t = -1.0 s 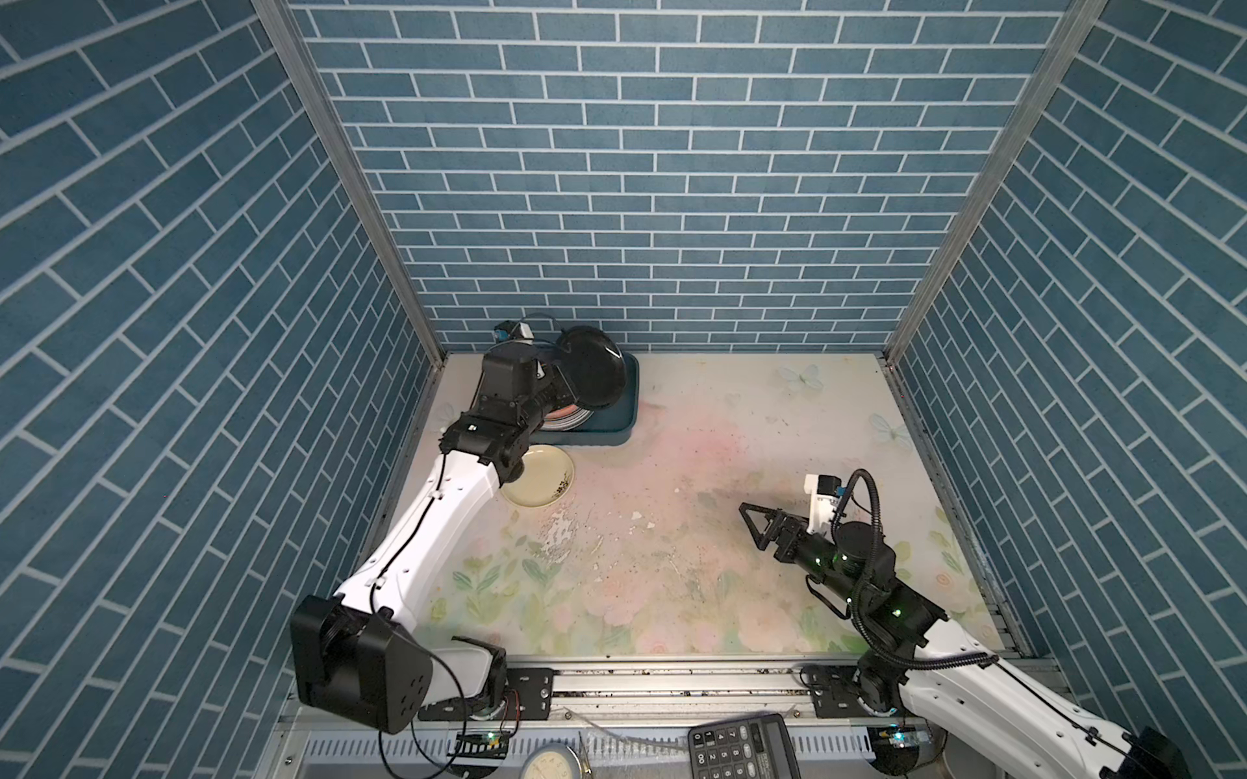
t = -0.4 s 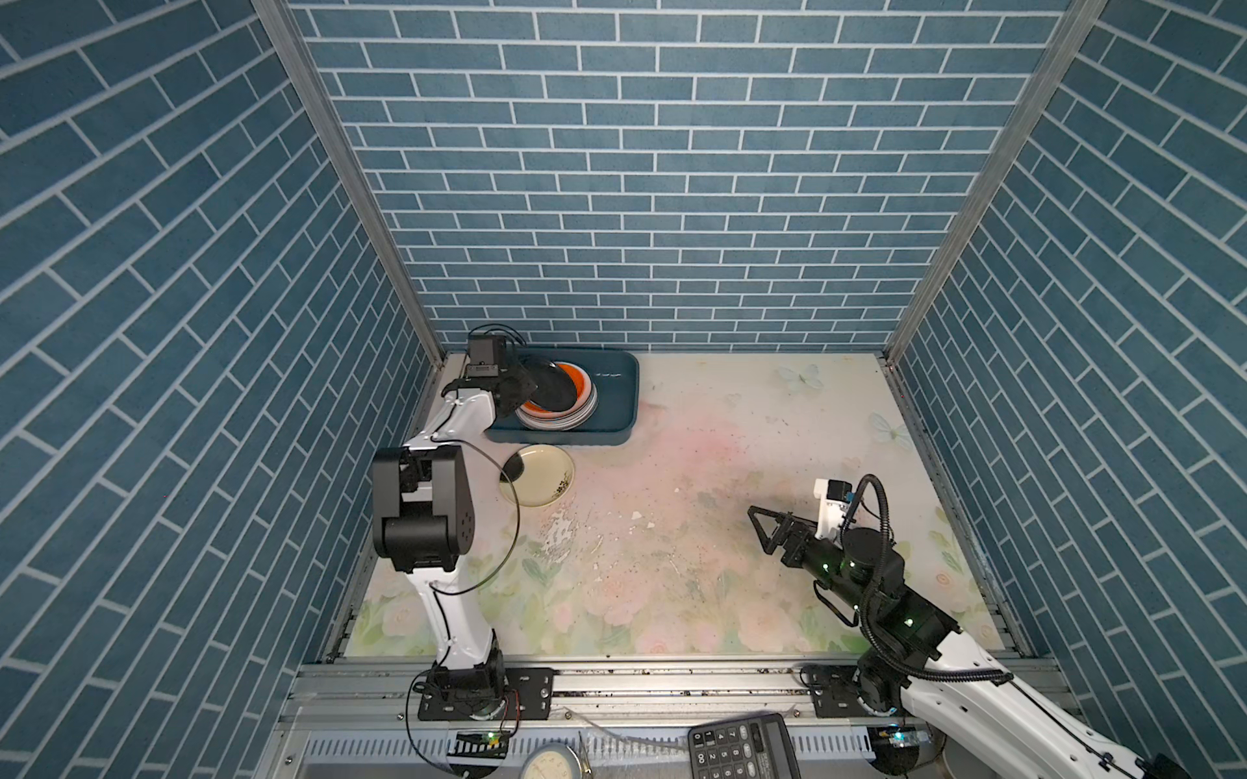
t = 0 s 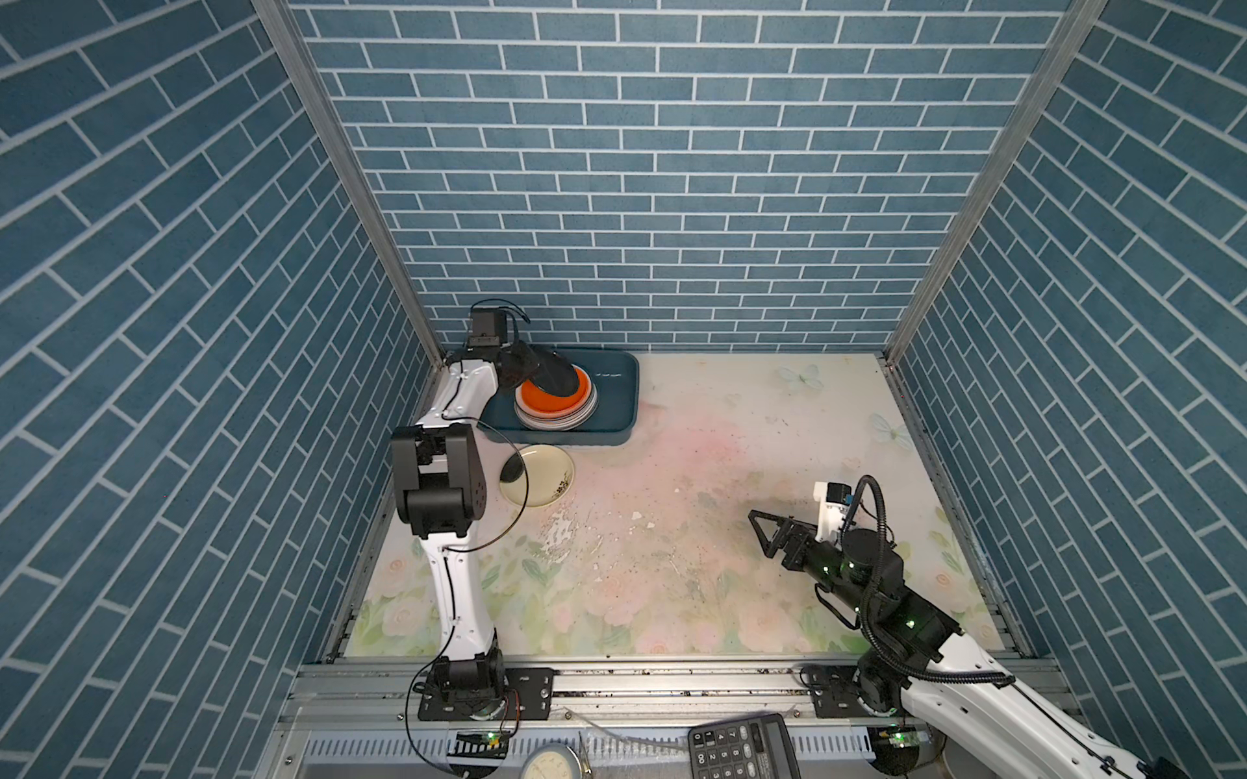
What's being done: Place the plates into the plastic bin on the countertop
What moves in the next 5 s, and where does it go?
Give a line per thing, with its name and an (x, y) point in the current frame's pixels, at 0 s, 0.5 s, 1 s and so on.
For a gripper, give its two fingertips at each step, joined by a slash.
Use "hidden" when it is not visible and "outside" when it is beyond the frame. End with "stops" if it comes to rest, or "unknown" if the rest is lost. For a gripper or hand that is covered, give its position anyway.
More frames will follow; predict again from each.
robot's left gripper: (524, 370)/(533, 364) (511, 379)/(551, 362) (483, 446)/(529, 423) (486, 505)/(527, 476) (497, 517)/(520, 489) (513, 514)/(527, 495) (520, 499)/(526, 490) (522, 498)/(525, 493) (523, 503)/(524, 501) (516, 497)/(517, 495) (511, 496)/(512, 494)
robot's right gripper: (750, 514)/(778, 521) (750, 518)/(778, 525) (750, 521)/(778, 527) (744, 527)/(773, 532) (741, 531)/(771, 538) (733, 529)/(762, 537) (730, 525)/(759, 533) (731, 521)/(758, 529) (732, 522)/(758, 531) (730, 520)/(756, 530) (723, 521)/(748, 531)

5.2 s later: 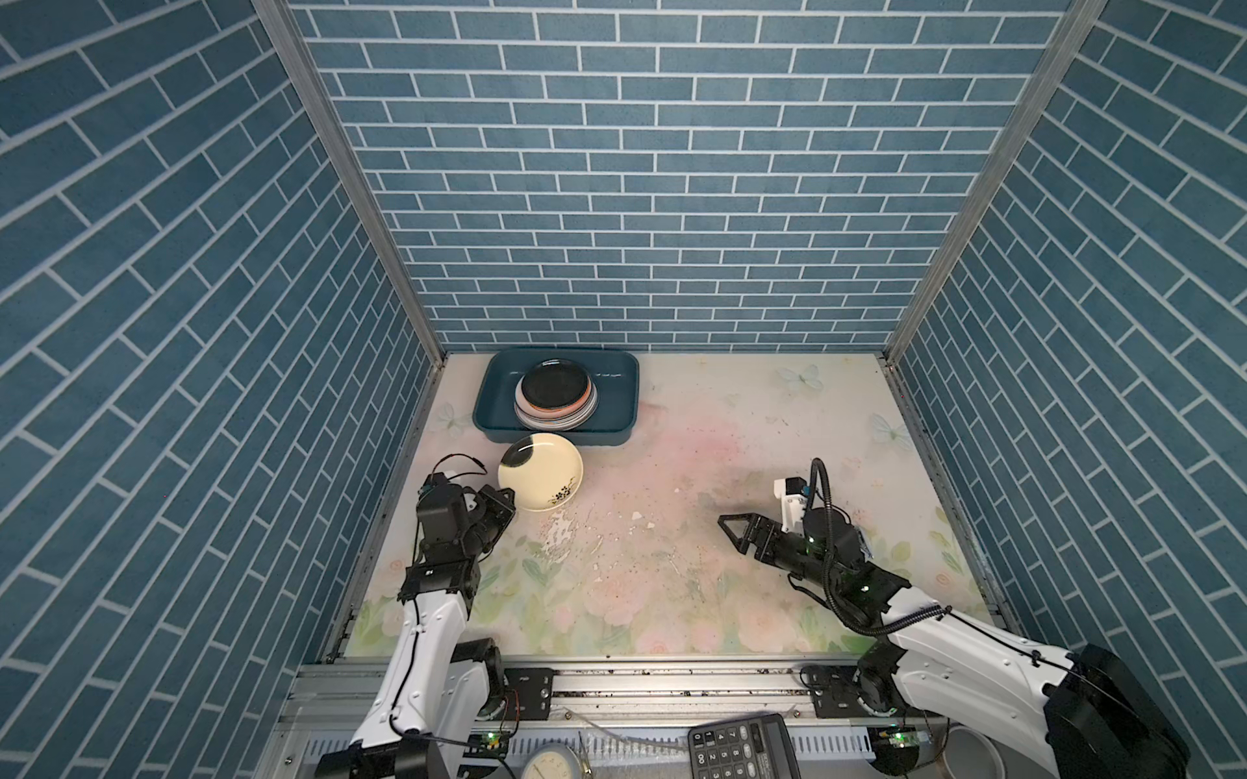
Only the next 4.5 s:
cream plate with dark patch: (540, 471) (528, 417) (533, 396) (545, 382) (555, 380) stops
robot's left gripper: (511, 493)/(512, 491) (499, 437)/(501, 435) (492, 410)/(494, 408) (514, 394)/(520, 387) (502, 401)/(539, 376) (450, 461)/(502, 441) (461, 487)/(513, 478) (470, 482)/(520, 475) (468, 463)/(518, 455) (473, 459)/(522, 453)
robot's right gripper: (720, 519)/(744, 530) (723, 513)/(745, 522) (730, 515)/(753, 524) (729, 518)/(753, 528) (731, 520)/(758, 530) (771, 480)/(818, 486) (832, 482)/(887, 494) (833, 483)/(886, 490) (850, 462)/(902, 473) (842, 454)/(891, 463)

